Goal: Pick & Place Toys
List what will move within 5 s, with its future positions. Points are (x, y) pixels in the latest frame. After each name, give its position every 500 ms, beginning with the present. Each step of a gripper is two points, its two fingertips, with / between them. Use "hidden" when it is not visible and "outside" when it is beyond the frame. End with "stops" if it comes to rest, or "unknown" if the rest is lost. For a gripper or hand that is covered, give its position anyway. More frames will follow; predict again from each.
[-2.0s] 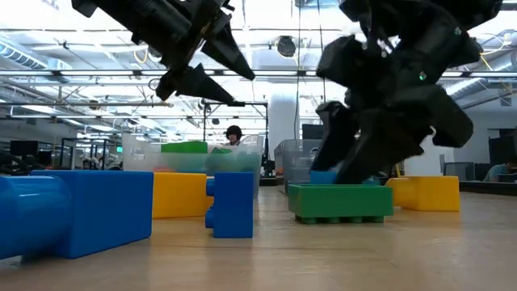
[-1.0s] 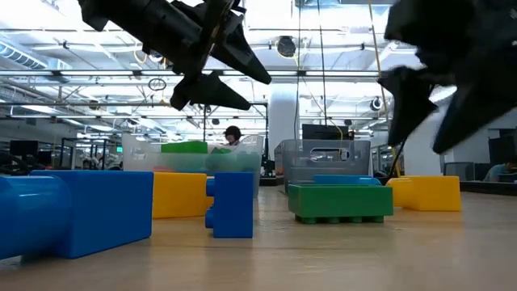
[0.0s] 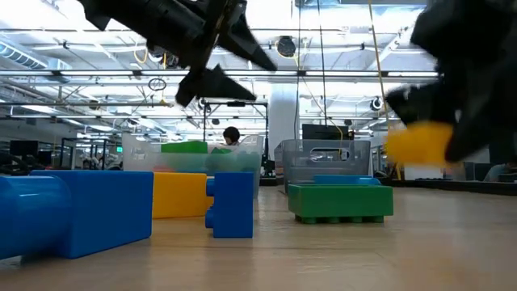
yellow single-stud block: (422, 145) (341, 50) (322, 57) (311, 57) (205, 76) (170, 121) (165, 153) (153, 164) stops
light blue block: (347, 189) (347, 189) (347, 189) (347, 189) (347, 189) (347, 189) (347, 189) (348, 189) (360, 189) (388, 192) (387, 192)
robot's left gripper: (257, 97)/(276, 69) (294, 75)/(310, 36) (326, 78)/(345, 39) (330, 63)/(338, 44) (229, 94)/(236, 81) (188, 137)/(197, 129) (182, 141)/(208, 118) (207, 101)/(223, 75) stops
robot's right gripper: (432, 169)/(414, 169) (340, 73)/(336, 67) (322, 76)/(320, 70) (325, 69)/(320, 66) (336, 85)/(330, 81) (335, 82)/(329, 78) (348, 94)/(333, 95) (351, 158)/(329, 152) (358, 214)/(338, 204) (364, 210)/(352, 205) (384, 136)/(343, 143)

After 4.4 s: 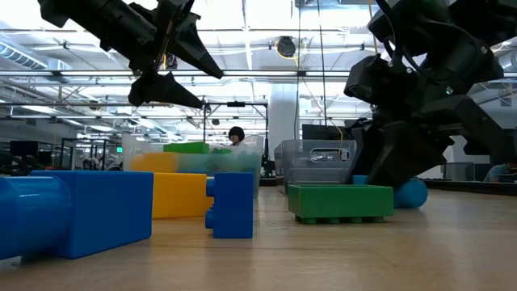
light blue block: (389, 192) (387, 192) (386, 192) (383, 185) (352, 130) (327, 83) (315, 59) (249, 81) (202, 121) (189, 145) (187, 149)
robot's left gripper: (205, 105)/(223, 76) (205, 104)/(222, 75) (205, 104)/(223, 75) (205, 104)/(223, 75) (225, 109)/(245, 73) (302, 59)/(318, 10) (332, 60)/(342, 39) (271, 69)/(278, 53) (218, 130)/(224, 118) (219, 133)/(236, 102) (228, 91)/(237, 55)
robot's right gripper: (366, 212)/(354, 206) (370, 147)/(337, 151) (417, 196)/(365, 183) (403, 211)/(370, 199) (363, 154)/(340, 142) (314, 80)/(308, 61) (313, 75)/(307, 58) (330, 56)/(328, 40) (327, 57)/(324, 47) (353, 37)/(322, 60) (366, 215)/(313, 197)

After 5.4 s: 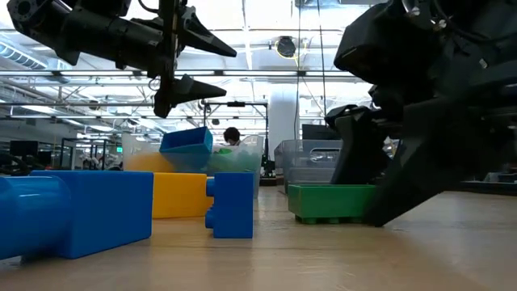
dark green brick: (341, 203) (352, 160) (339, 126) (325, 92) (316, 68) (302, 59) (260, 91) (215, 142) (218, 160) stops
yellow single-stud block: (183, 195) (183, 195) (183, 195) (183, 195) (183, 195) (183, 195) (183, 195) (183, 195) (183, 195) (183, 195) (202, 194)
robot's left gripper: (228, 91)/(236, 54) (227, 91)/(235, 51) (226, 87)/(233, 45) (270, 73)/(280, 27) (305, 85)/(318, 49) (314, 70)/(318, 56) (244, 100)/(249, 92) (220, 141)/(236, 123) (231, 92)/(242, 47) (166, 99)/(160, 64) (144, 201)/(139, 195)
robot's right gripper: (355, 226)/(325, 212) (363, 180)/(347, 174) (338, 111)/(333, 101) (324, 101)/(321, 92) (319, 81)/(318, 73) (315, 86)/(314, 75) (325, 94)/(322, 79) (318, 86)/(314, 76) (321, 94)/(316, 83) stops

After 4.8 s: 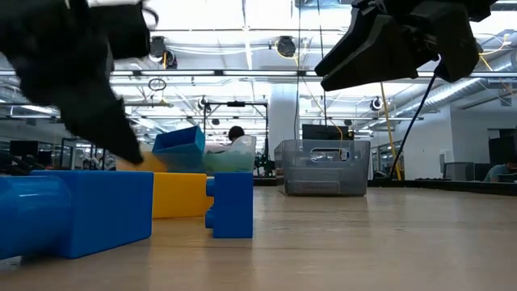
yellow single-stud block: (183, 195) (231, 192) (252, 194) (272, 195) (271, 195) (333, 150) (363, 94) (338, 84) (294, 65) (223, 92) (165, 119)
robot's left gripper: (144, 162)/(140, 146) (209, 198)/(210, 186) (215, 184)/(211, 160) (225, 178)/(224, 157) (228, 177)/(228, 157) (253, 145)/(255, 119) (272, 133)/(284, 102) (305, 91)/(323, 37) (309, 82)/(321, 44) (266, 63)/(272, 46) (174, 125)/(182, 116)
robot's right gripper: (321, 93)/(315, 81) (320, 91)/(315, 81) (304, 144)/(289, 138) (264, 201)/(247, 186) (260, 210)/(252, 201) (335, 163)/(324, 158) (366, 107)/(358, 101) (330, 99)/(325, 92) (305, 73)/(302, 66) (342, 83)/(334, 79) (349, 70)/(344, 70)

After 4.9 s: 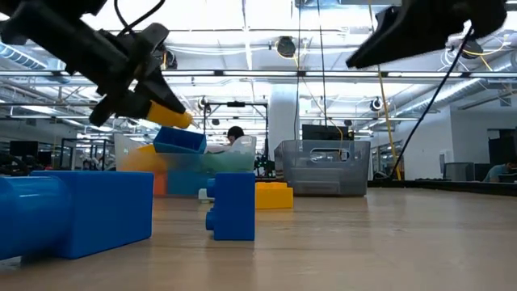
yellow single-stud block: (166, 115) (165, 134) (165, 141) (165, 141) (165, 141) (165, 141) (165, 141) (165, 141) (165, 141) (161, 144) (158, 145)
yellow multi-stud brick: (265, 196) (265, 196) (265, 196) (265, 196) (263, 195) (278, 161) (267, 82) (259, 47) (244, 64) (211, 122) (215, 145)
robot's left gripper: (177, 121)/(185, 111) (163, 138)/(185, 114) (178, 87)/(193, 47) (182, 79)/(193, 39) (183, 85)/(196, 46) (196, 95)/(211, 59) (239, 67)/(247, 20) (265, 64)/(273, 20) (253, 67)/(256, 56) (218, 125)/(223, 117) (217, 120)/(232, 88)
robot's right gripper: (353, 72)/(347, 71) (334, 52)/(329, 57) (285, 122)/(276, 129) (274, 211)/(263, 203) (270, 219)/(264, 215) (292, 183)/(286, 178) (271, 78)/(272, 72) (264, 62)/(266, 56) (276, 73)/(278, 67) (291, 84)/(292, 80) (262, 119)/(260, 120)

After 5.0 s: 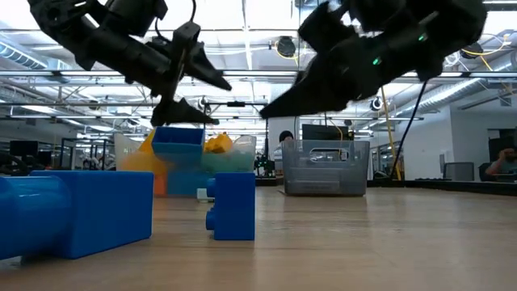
flat mint brick: (221, 195) hidden hidden (272, 187) (298, 192) (324, 196) (334, 198) (317, 197) (358, 200) stops
robot's left gripper: (217, 120)/(232, 88) (219, 109)/(230, 81) stops
robot's right gripper: (262, 119)/(260, 120) (242, 184)/(242, 184) (266, 205)/(266, 205) (262, 158)/(262, 157) (274, 206)/(273, 205) (324, 152)/(323, 152) (332, 186)/(328, 181) (325, 224)/(324, 214) (351, 202)/(327, 187) (367, 208)/(344, 194) (362, 214)/(336, 201)

